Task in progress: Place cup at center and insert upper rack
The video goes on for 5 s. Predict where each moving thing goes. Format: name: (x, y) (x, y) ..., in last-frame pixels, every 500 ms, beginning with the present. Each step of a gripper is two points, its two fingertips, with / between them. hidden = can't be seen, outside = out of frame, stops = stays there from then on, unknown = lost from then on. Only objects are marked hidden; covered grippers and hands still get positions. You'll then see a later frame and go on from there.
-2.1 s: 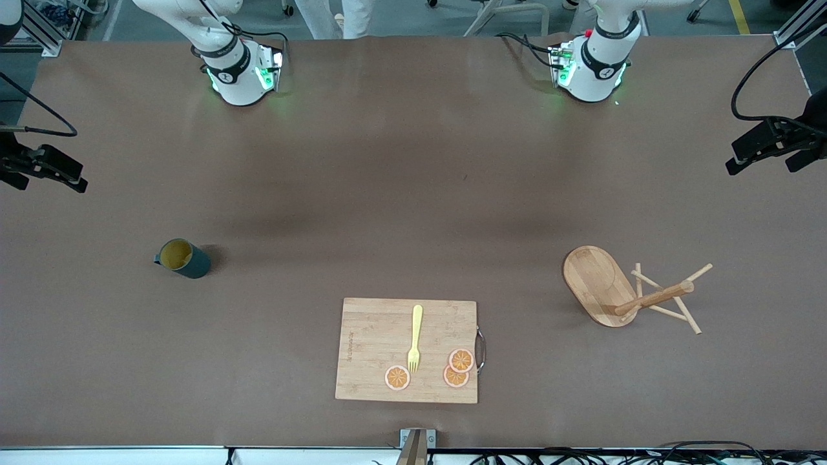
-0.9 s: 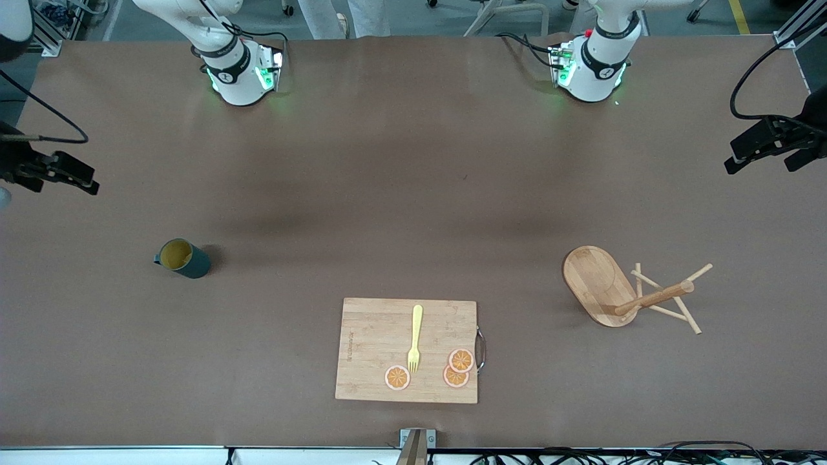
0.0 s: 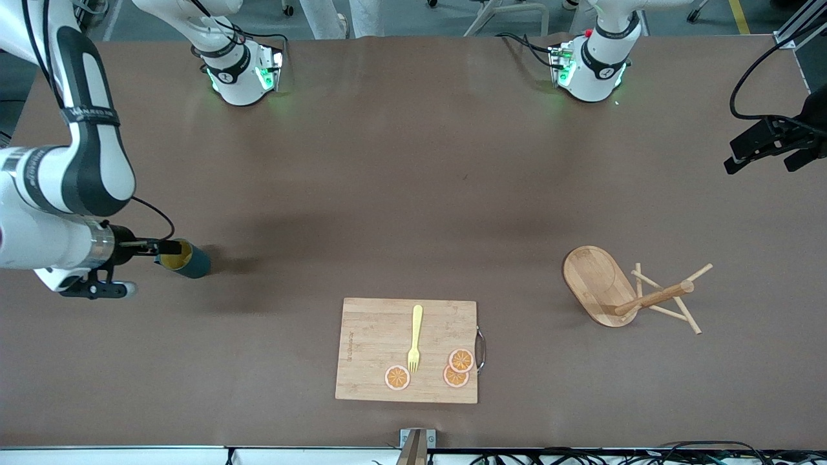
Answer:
dark teal mug: (184, 258) (184, 258) (184, 258) (189, 259) (196, 261) (202, 262) (252, 264) (344, 240) hidden hidden hidden
robot's left gripper: (729, 170)/(784, 167) (727, 169)/(782, 167) (727, 169)/(782, 167) (727, 169)/(782, 167) (727, 169)/(782, 167) (727, 169)/(782, 167) (727, 169)/(782, 167) (727, 169)/(782, 167) (727, 169)/(782, 167) (707, 173)/(763, 173) (668, 182)/(722, 182)
robot's right gripper: (137, 247)/(176, 248) (161, 254)/(196, 255) (174, 253)/(205, 253) (185, 253)/(204, 253) (193, 252)/(197, 252) (202, 254)/(204, 254) (261, 255)/(263, 255) (351, 229)/(353, 229) (408, 216)/(410, 216) (449, 200)/(451, 200) (459, 202)/(461, 202)

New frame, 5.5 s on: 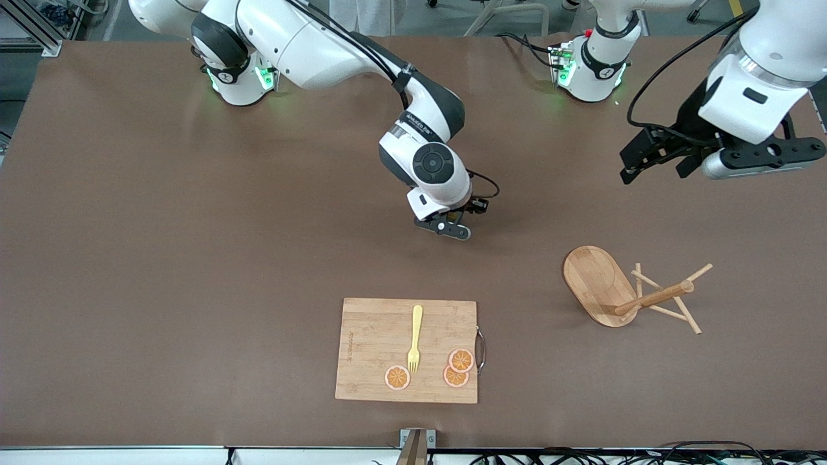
robot's left gripper: (626, 180)/(677, 174) (584, 173)/(634, 166) (531, 167)/(579, 159) (446, 155)/(493, 145) (388, 148)/(430, 137) (372, 163)/(408, 150) (381, 177)/(413, 167) (387, 189)/(419, 181) (393, 204)/(425, 198) (393, 211)/(425, 206) (395, 215)/(427, 210)
robot's right gripper: (457, 204)/(471, 208) (438, 204)/(473, 216) (320, 237)/(357, 256) (201, 263)/(238, 281) (102, 253)/(140, 268) (42, 235)/(88, 247) (3, 218)/(57, 226) outside/(50, 213) (23, 190)/(74, 195) (32, 180)/(82, 183) (33, 180)/(83, 183)

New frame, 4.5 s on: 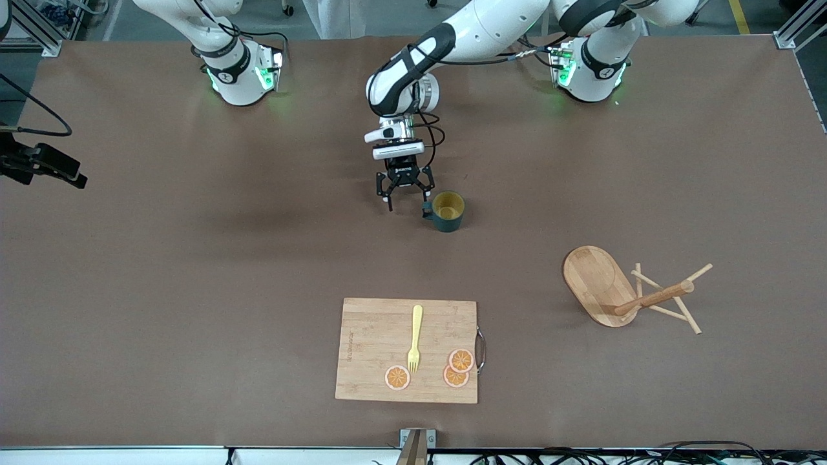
dark teal mug: (446, 211) (446, 212) (446, 212) (442, 214) (437, 215) (428, 211) (423, 198) (437, 191) (480, 202) (528, 211) (559, 217)
robot's left gripper: (393, 211)/(425, 207) (395, 215)/(427, 211) (396, 219)/(427, 215) (400, 223)/(425, 220) (406, 225)/(419, 224) (409, 225)/(411, 224) (394, 213)/(396, 212) (399, 202)/(401, 201) (442, 214)/(444, 213) (506, 233)/(506, 231) (551, 247)/(551, 245)

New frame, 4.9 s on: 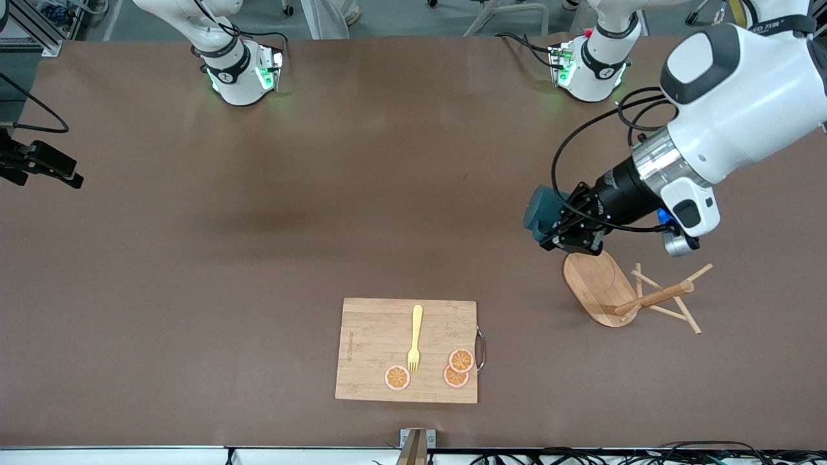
dark teal mug: (553, 216) (580, 220) (596, 231) (602, 245) (609, 255) (622, 263) (635, 270) (636, 282) stops
robot's left gripper: (544, 246)/(544, 244) (579, 250)/(579, 248) (591, 260)/(591, 258) (595, 273)/(595, 271) (605, 283)/(605, 281) (615, 290)/(615, 288) (631, 296)/(631, 294) (646, 309)/(642, 291) (671, 317)/(665, 279) (676, 309)/(675, 273) (672, 259)/(695, 238)

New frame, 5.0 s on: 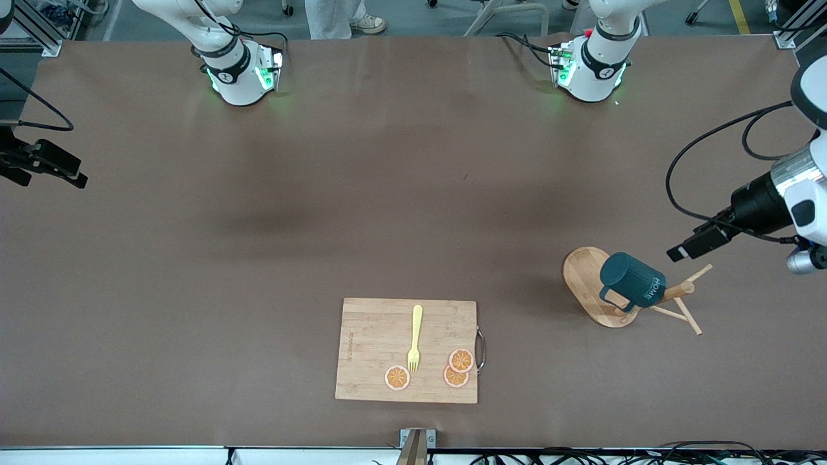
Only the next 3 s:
robot's left gripper: (673, 256)/(697, 236) (694, 223)/(732, 214) (722, 195)/(767, 191) (719, 190)/(769, 188) (711, 181)/(769, 182) (709, 169)/(768, 172) (710, 168)/(768, 170)

